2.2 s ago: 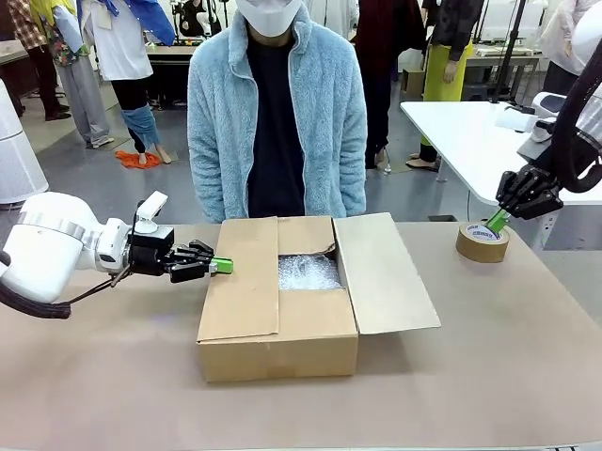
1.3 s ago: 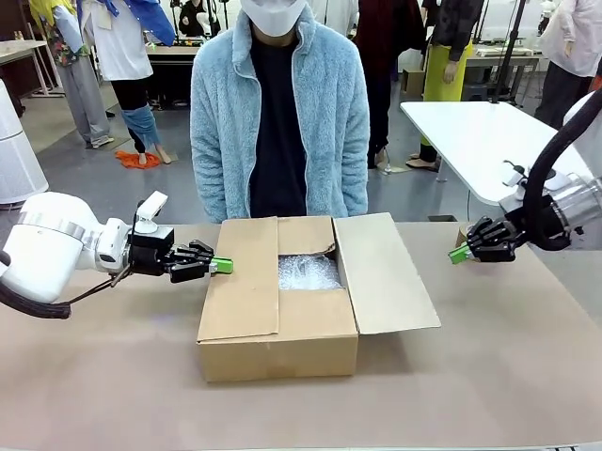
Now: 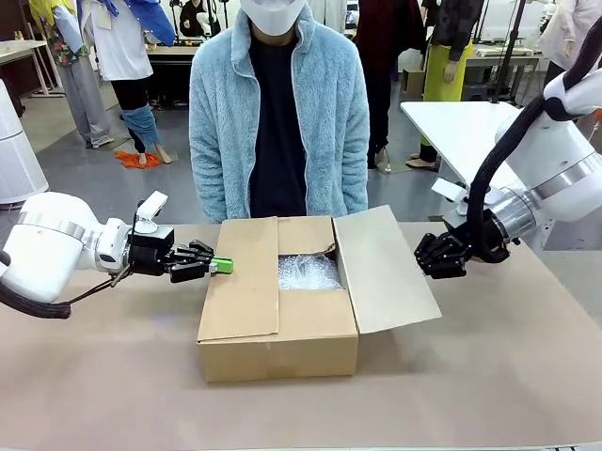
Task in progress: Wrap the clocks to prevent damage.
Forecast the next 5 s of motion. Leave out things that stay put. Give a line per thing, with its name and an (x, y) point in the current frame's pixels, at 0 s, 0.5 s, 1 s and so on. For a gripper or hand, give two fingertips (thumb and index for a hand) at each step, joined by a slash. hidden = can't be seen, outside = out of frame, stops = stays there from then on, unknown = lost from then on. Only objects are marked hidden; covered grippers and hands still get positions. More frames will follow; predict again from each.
brown cardboard box: (299, 294) (289, 290) (281, 291) (279, 295) stops
roll of brown packing tape: (483, 242) (483, 242) (483, 242) (483, 242) (483, 242) (483, 242) (482, 242) (368, 175) (305, 160) (289, 180) (283, 189)
hand on the left: outside outside outside outside outside outside outside (284, 207)/(280, 216) (305, 171)/(307, 180) (279, 162)/(278, 170) (268, 144)/(269, 151)
hand on the right: outside outside outside outside outside (471, 231)/(483, 232) (454, 236)/(475, 233) (374, 158)/(375, 168) (312, 138)/(313, 151) (282, 159)/(293, 167) (286, 162)/(288, 176)
robot's right gripper: (401, 278)/(401, 278) (378, 258)/(378, 258) (338, 259)/(338, 260) (314, 256)/(314, 256) (322, 270)/(322, 270) stops

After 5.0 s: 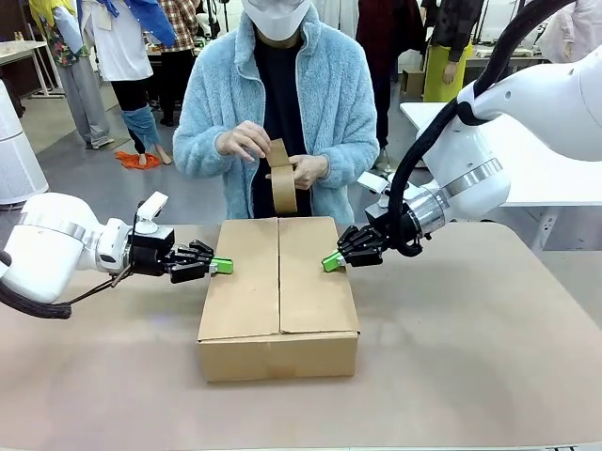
roll of brown packing tape: (283, 189) (277, 203) (276, 219) (275, 229) (275, 231) (276, 230) (273, 212) (273, 209) (274, 206) (274, 208) (275, 215)
hand on the left: (268, 144)/(269, 151) (259, 231)/(258, 241) (266, 300)/(264, 314) (271, 349)/(269, 362) (276, 362)/(262, 386) (310, 326)/(288, 358) (311, 325)/(289, 358) (311, 325)/(289, 359) (311, 324)/(289, 359) (311, 323)/(292, 359) (307, 287)/(298, 320)
hand on the right: (286, 162)/(288, 176) (275, 181)/(282, 195) (274, 199)/(286, 210) (274, 211)/(289, 222) (274, 214)/(289, 225) (263, 204)/(283, 218) (271, 186)/(280, 200) (272, 186)/(282, 199) (273, 185)/(284, 199) (274, 190)/(285, 202) (274, 199)/(285, 210)

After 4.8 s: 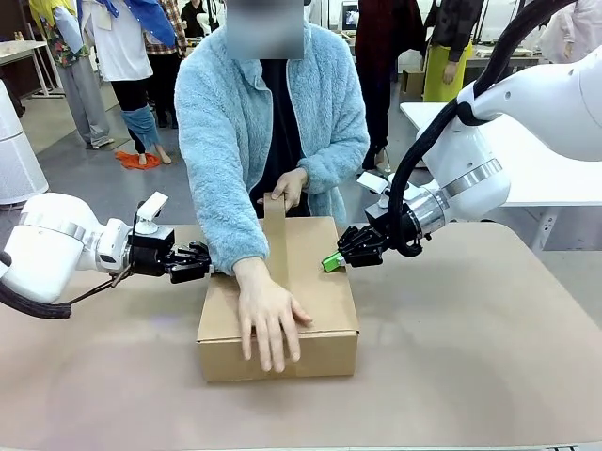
brown cardboard box: (278, 300) (278, 300) (278, 300) (278, 300) (278, 300) (278, 300) (278, 300) (278, 300) (278, 300) (279, 294) (279, 263)
roll of brown packing tape: (275, 213) (276, 217) (278, 205) (364, 221) (449, 238) (483, 244) stops
hand on the left: (311, 320)/(296, 359) (301, 237)/(300, 261) (291, 214)/(298, 232) (285, 213)/(288, 227) (280, 212)/(277, 222) outside outside outside outside (217, 228)/(211, 259) (230, 200)/(221, 227)
hand on the right: (274, 196)/(285, 209) (276, 202)/(286, 213) (277, 197)/(287, 208) outside outside outside (356, 225)/(359, 244) (352, 224)/(357, 248) (345, 221)/(354, 254) (339, 215)/(350, 254) (334, 195)/(345, 225)
robot's left gripper: (232, 265)/(232, 265) (232, 265)/(232, 265) (232, 265)/(232, 265) (232, 265)/(233, 265) (232, 265)/(232, 265) (232, 265)/(232, 265) (232, 265)/(232, 265) (221, 247)/(221, 247) (173, 215)/(173, 214) (125, 189)/(125, 189) (130, 191)/(130, 191)
robot's right gripper: (323, 266)/(324, 266) (323, 266)/(324, 266) (323, 266)/(324, 266) (323, 266)/(324, 266) (323, 266)/(324, 266) (323, 266)/(324, 266) (323, 266)/(324, 266) (339, 252)/(339, 253) (390, 226)/(390, 226) (411, 215)/(411, 215) (413, 212)/(413, 212)

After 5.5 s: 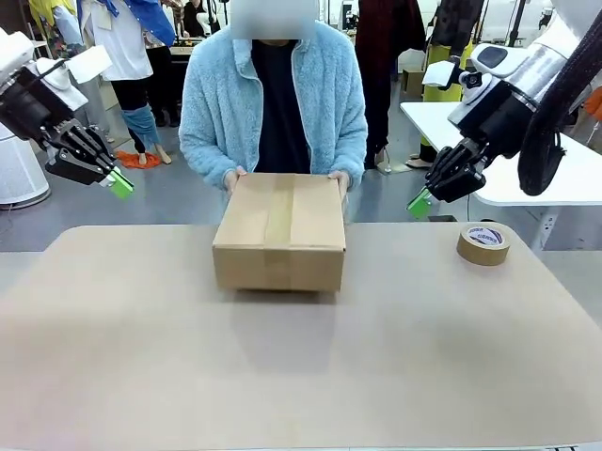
brown cardboard box: (280, 233) (355, 189) (439, 149) (470, 141) (499, 144) (520, 145) (530, 146) stops
hand on the left: (244, 173)/(231, 195) (303, 149)/(304, 170) (377, 131)/(398, 146) (422, 130)/(446, 141) outside outside (503, 146)/(522, 155) outside outside outside outside
hand on the right: (330, 176)/(340, 197) outside outside (403, 115)/(413, 122) outside outside outside outside outside outside outside
robot's left gripper: (130, 191)/(130, 191) (130, 191)/(130, 191) (130, 191)/(130, 191) (130, 191)/(130, 191) (130, 191)/(130, 191) (115, 194)/(130, 174) (121, 186)/(136, 165) (126, 189)/(141, 168) (124, 160)/(136, 144) (102, 163)/(110, 146) (107, 166)/(115, 149)
robot's right gripper: (411, 212)/(411, 212) (411, 212)/(411, 212) (411, 212)/(411, 212) (411, 212)/(411, 212) (411, 212)/(411, 212) (411, 205)/(414, 212) (419, 191)/(425, 209) (419, 184)/(426, 205) (430, 161)/(435, 177) (447, 177)/(448, 193) (444, 181)/(446, 197)

